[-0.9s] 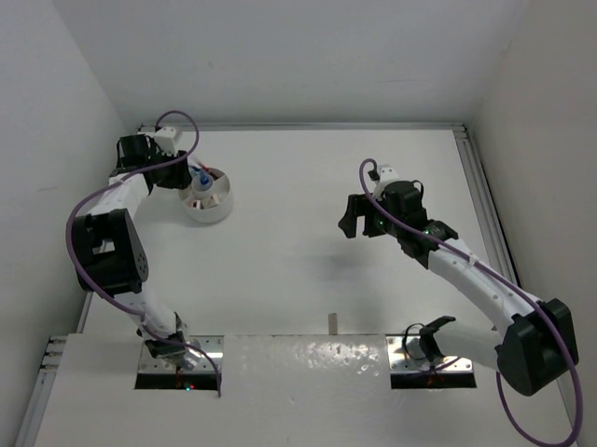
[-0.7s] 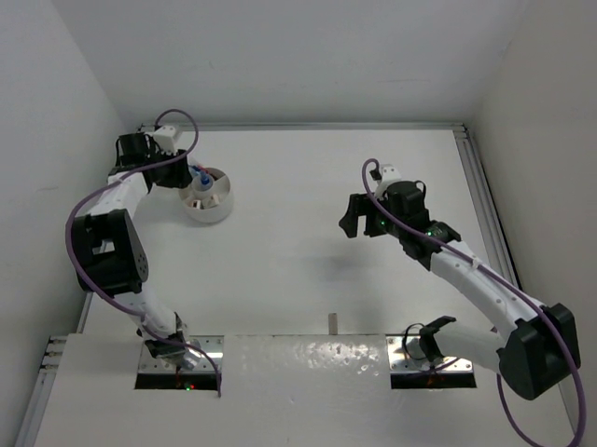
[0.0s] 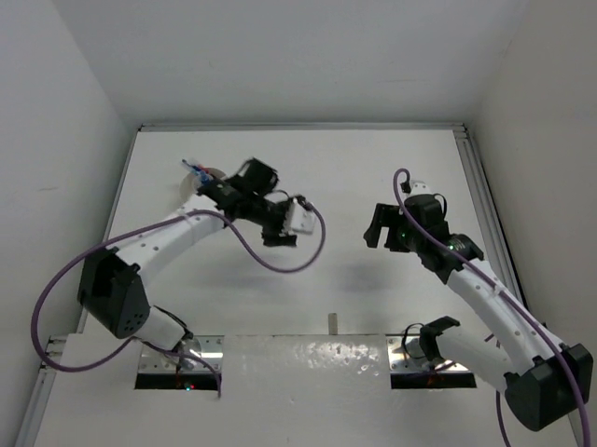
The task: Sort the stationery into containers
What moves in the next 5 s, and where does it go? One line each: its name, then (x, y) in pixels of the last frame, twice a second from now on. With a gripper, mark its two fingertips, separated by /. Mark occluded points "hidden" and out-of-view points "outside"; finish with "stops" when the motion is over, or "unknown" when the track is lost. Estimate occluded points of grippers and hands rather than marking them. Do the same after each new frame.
small grey eraser: (333, 323) hidden hidden hidden hidden hidden (183, 167) (185, 180) (189, 198) stops
robot's left gripper: (302, 224)/(297, 246) (338, 300)/(320, 313) (344, 315)/(327, 323) (334, 319)/(331, 320) (321, 250)/(319, 256) (214, 159)/(219, 162) (179, 168)/(184, 167) (183, 192)/(188, 191) (177, 186)/(192, 186) (137, 148)/(159, 146) (67, 211)/(99, 195)
robot's right gripper: (366, 234)/(396, 237) (374, 239)/(404, 244) (377, 252)/(406, 257) (380, 256)/(409, 262) (375, 254)/(405, 260) (349, 208)/(378, 212) (336, 206)/(363, 209) (336, 208)/(363, 210) (337, 208)/(364, 211) (355, 198)/(387, 202) (408, 182)/(445, 191)

